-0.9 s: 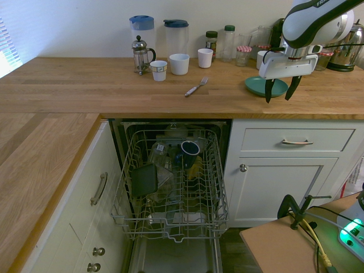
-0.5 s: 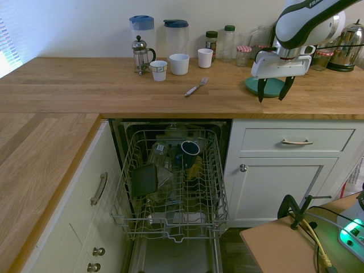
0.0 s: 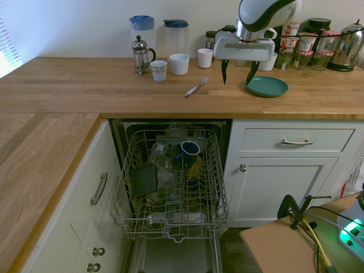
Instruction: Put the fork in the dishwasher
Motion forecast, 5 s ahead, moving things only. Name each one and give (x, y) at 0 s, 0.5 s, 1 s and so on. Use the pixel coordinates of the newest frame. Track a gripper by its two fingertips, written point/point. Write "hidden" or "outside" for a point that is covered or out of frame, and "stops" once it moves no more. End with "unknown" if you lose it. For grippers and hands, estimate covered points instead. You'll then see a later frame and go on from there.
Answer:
fork with white handle: (196, 87) (196, 87) (196, 87) (196, 87) (196, 87) (196, 87) (196, 87) (195, 87) (195, 86) (192, 78) (187, 82)
robot gripper: (225, 84)/(246, 86) (199, 74)/(219, 79) (191, 76)/(208, 82) (189, 80)/(205, 86) (189, 83)/(203, 88) (188, 85)/(202, 90) (189, 86)/(201, 91) (192, 86)/(198, 89) (193, 86)/(196, 88) (191, 78)/(194, 80) (185, 82)/(188, 84)

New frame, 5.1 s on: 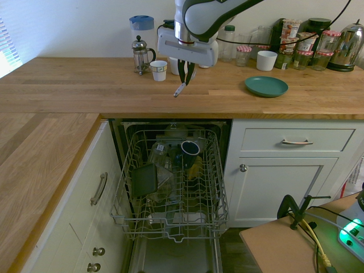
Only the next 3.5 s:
fork with white handle: (185, 84) (196, 115) (196, 124) (198, 156) (200, 179) (196, 190) (191, 198) (189, 200)
robot gripper: (183, 84)/(187, 85) (193, 117)/(197, 117) (193, 126)/(197, 126) (196, 156)/(201, 156) (198, 178)/(202, 178) (192, 185)/(200, 185) (185, 182)/(199, 182) (179, 170)/(201, 172)

